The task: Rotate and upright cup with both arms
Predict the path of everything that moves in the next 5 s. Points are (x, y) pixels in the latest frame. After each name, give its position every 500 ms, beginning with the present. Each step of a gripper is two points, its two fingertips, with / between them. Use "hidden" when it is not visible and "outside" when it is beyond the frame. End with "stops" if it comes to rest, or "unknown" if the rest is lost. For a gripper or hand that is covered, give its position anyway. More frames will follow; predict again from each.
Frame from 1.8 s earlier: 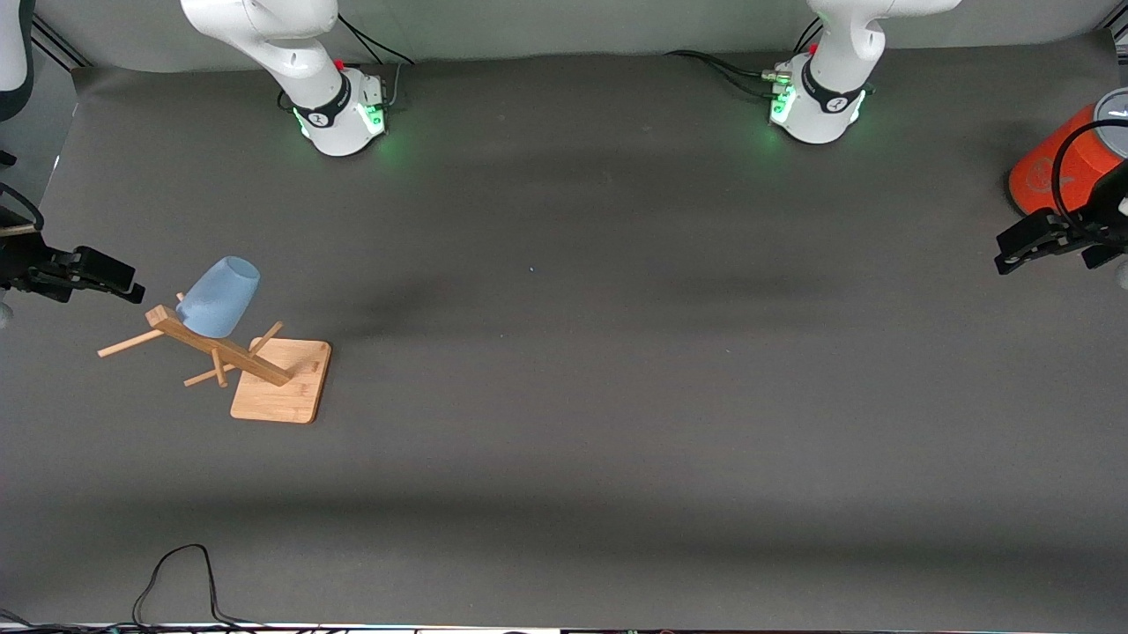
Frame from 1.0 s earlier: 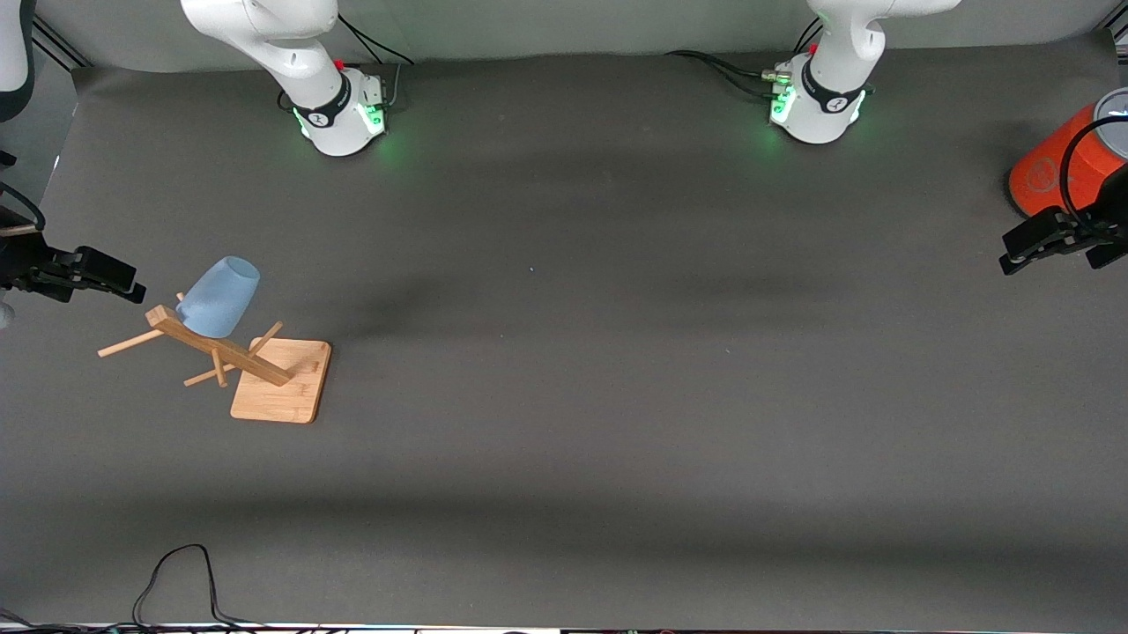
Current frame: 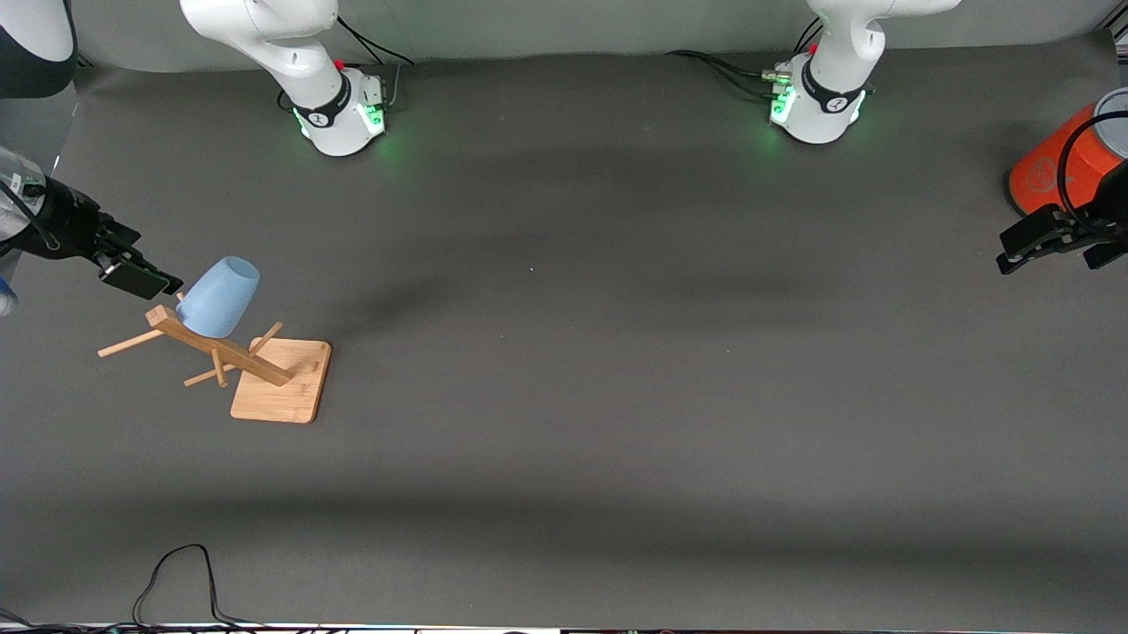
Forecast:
light blue cup: (219, 296) (219, 296) (219, 296) (220, 297) (220, 298) (235, 281) (282, 252) (401, 235) (509, 237) (573, 257) (596, 273)
robot's left gripper: (1005, 267)/(1086, 262) (1004, 267)/(1086, 262) (1004, 267)/(1086, 262) (1004, 267)/(1085, 262) (1003, 268)/(1084, 263) (1004, 268)/(1085, 263) (1005, 268)/(1086, 263) (1005, 269)/(1086, 263) (1001, 291)/(1081, 286) (978, 305)/(1058, 303) (968, 316)/(1045, 315)
robot's right gripper: (137, 243)/(176, 287) (154, 247)/(190, 291) (187, 272)/(217, 314) (209, 277)/(236, 316) (214, 281)/(236, 313) (216, 274)/(241, 305) (271, 239)/(300, 267) (378, 211)/(402, 243) (513, 216)/(525, 255) (583, 238)/(587, 275) (593, 257)/(593, 291)

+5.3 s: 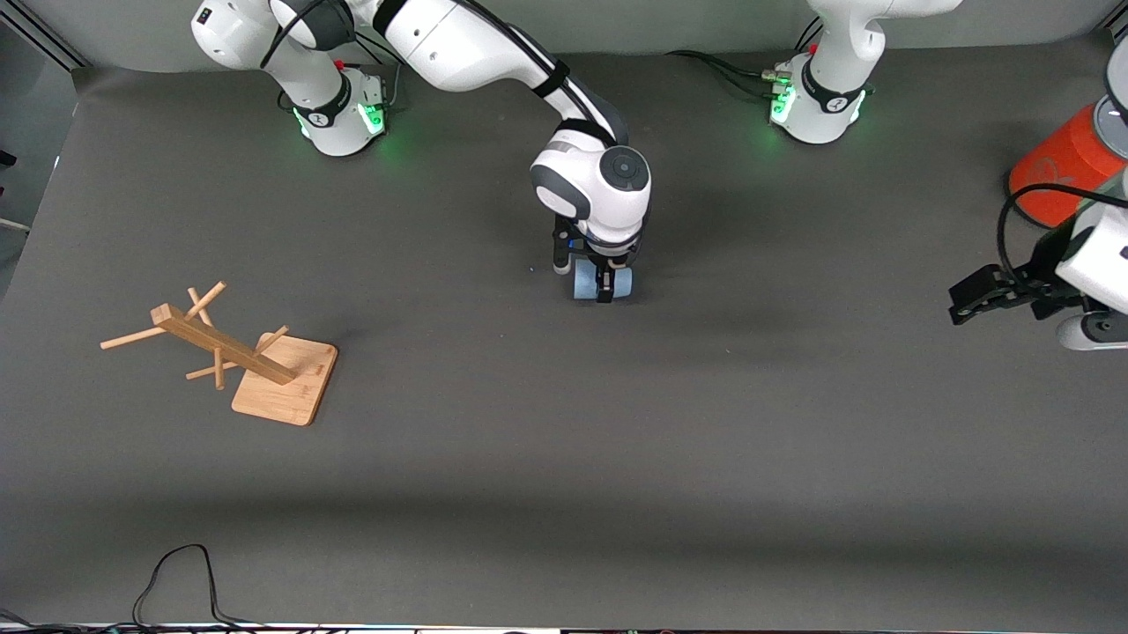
robot's left gripper: (958, 317)/(1033, 312) (939, 300)/(1013, 292) (845, 289)/(917, 289) (731, 282)/(797, 282) (619, 281)/(674, 273) (561, 287)/(604, 273) (580, 290)/(612, 276) (599, 276)/(605, 273) (614, 285)/(619, 285) (604, 326)/(609, 327) (605, 276)/(610, 276)
robot's right gripper: (600, 265)/(600, 297) (599, 266)/(598, 306) (601, 269)/(597, 312) (479, 256)/(487, 310) (247, 257)/(280, 307) (75, 268)/(132, 294) (54, 282)/(123, 286) (58, 282)/(126, 285) (78, 283)/(143, 284) (81, 286)/(145, 287) (79, 294)/(143, 296)

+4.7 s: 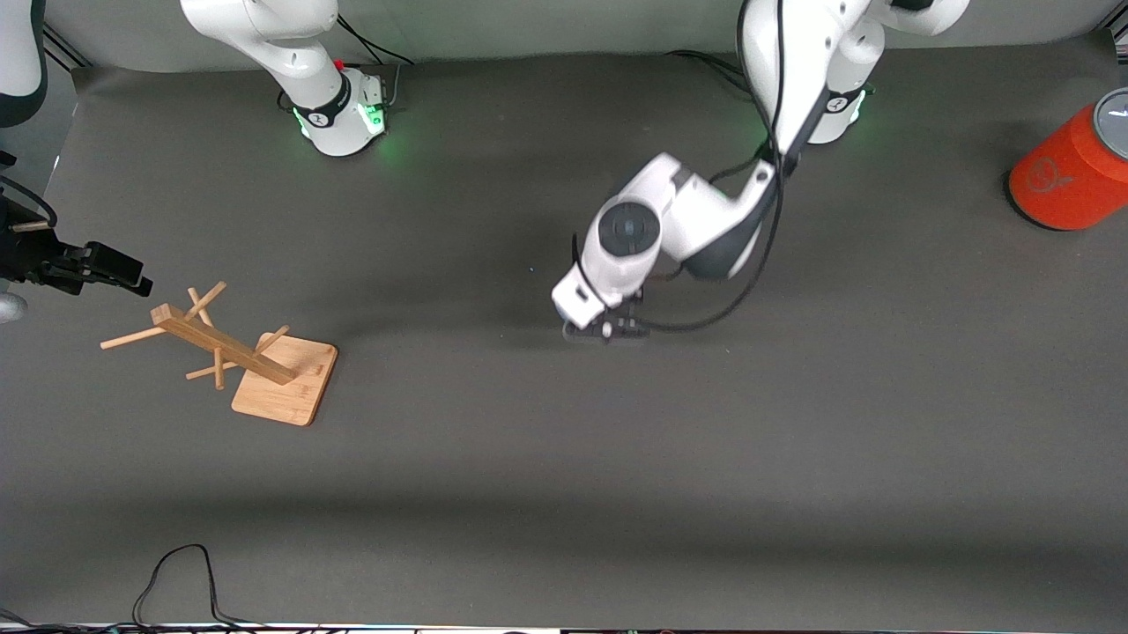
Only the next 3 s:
robot's left gripper: (594, 300)/(599, 301) (608, 275)/(612, 275) (600, 278)/(624, 276) (612, 286)/(662, 277) (733, 323)/(793, 310) (926, 309)/(994, 299) (971, 256)/(1050, 252)

